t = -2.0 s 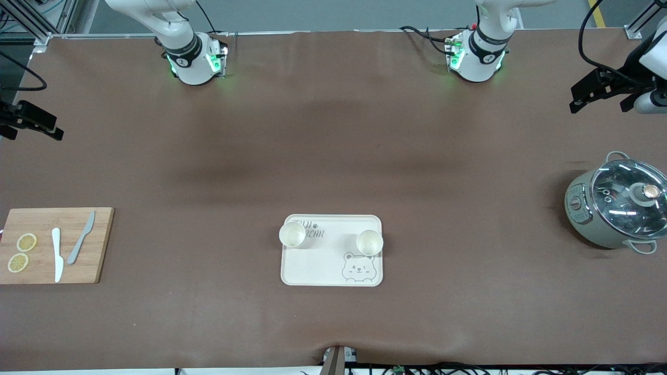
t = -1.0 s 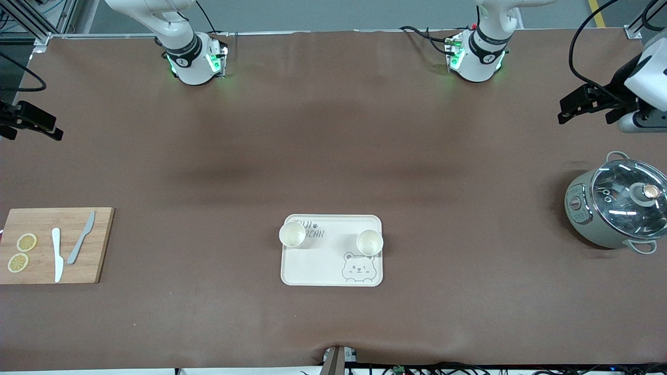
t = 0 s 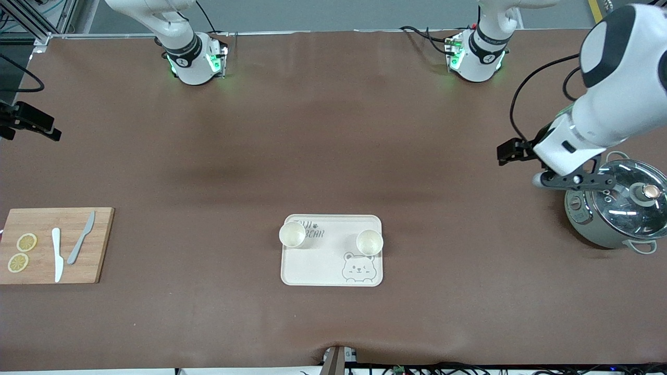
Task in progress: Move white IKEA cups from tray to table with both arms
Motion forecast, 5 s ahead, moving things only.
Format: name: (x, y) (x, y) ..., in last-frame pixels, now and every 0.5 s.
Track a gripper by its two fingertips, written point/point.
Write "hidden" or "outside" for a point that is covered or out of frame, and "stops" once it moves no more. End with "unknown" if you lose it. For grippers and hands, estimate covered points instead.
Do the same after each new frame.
white cup: (369, 243) (369, 243) (369, 243) (369, 243) (369, 243) (370, 243) (372, 245) (393, 247) (451, 241) (488, 229) (500, 223)
robot's left gripper: (500, 163)/(539, 165) (458, 189)/(493, 188) (416, 215)/(446, 210) (384, 230)/(406, 225) (377, 243)/(396, 239) (373, 239)/(386, 236) (377, 240)/(378, 239) (396, 243)/(397, 243) (466, 239)/(467, 239) (504, 224)/(505, 224) (507, 220)/(508, 220)
robot's right gripper: (16, 136)/(58, 137) (15, 136)/(58, 137) (15, 136)/(58, 137) (16, 137)/(59, 138) (30, 146)/(71, 147) (44, 161)/(83, 162) (64, 179)/(102, 179) (113, 204)/(145, 204) (174, 218)/(203, 225) (224, 228)/(250, 239) (256, 226)/(279, 236)

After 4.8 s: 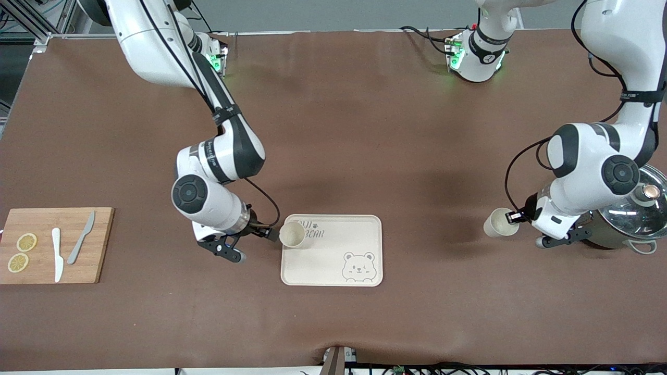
white cup: (293, 234) (293, 234) (293, 234) (294, 235) (276, 241) (232, 232) (184, 221) (139, 210) (141, 208) stops
robot's left gripper: (511, 221)/(512, 221) (506, 221)/(507, 220) (505, 223)/(512, 221) (508, 228)/(535, 222) (535, 227)/(566, 220) (558, 213)/(593, 206) (581, 187)/(619, 178) (587, 161)/(627, 153) (583, 152)/(625, 145) (569, 140)/(612, 135) (567, 138)/(610, 133)
robot's right gripper: (249, 226)/(274, 237) (264, 227)/(282, 236) (276, 227)/(291, 234) (286, 230)/(287, 230) (269, 236)/(269, 236) (224, 229)/(225, 229) (164, 215)/(164, 215) (125, 209)/(126, 209) (132, 205)/(132, 205) (130, 203)/(137, 203) (103, 207)/(129, 207)

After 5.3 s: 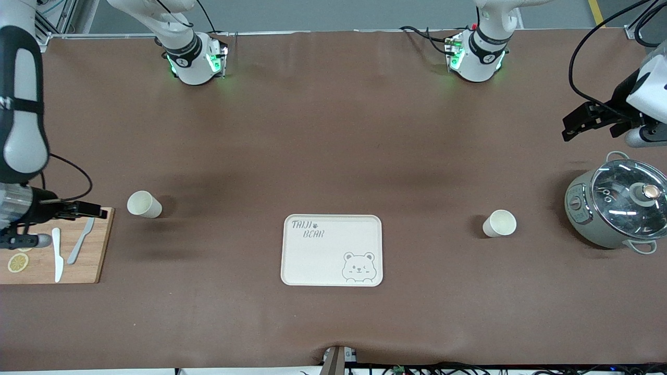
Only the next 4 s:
robot's left gripper: (566, 137)/(610, 134) (567, 135)/(611, 132) (569, 132)/(613, 130) (569, 132)/(613, 129) (569, 131)/(614, 129) (568, 129)/(613, 129) (568, 120)/(613, 122) (569, 119)/(615, 121) (572, 119)/(618, 120)
robot's right gripper: (75, 217)/(104, 215) (49, 196)/(84, 192) (19, 151)/(62, 150) (19, 148)/(64, 141) (21, 142)/(65, 137) (20, 141)/(64, 136) (22, 141)/(66, 136) (19, 141)/(63, 136) (10, 140)/(56, 136)

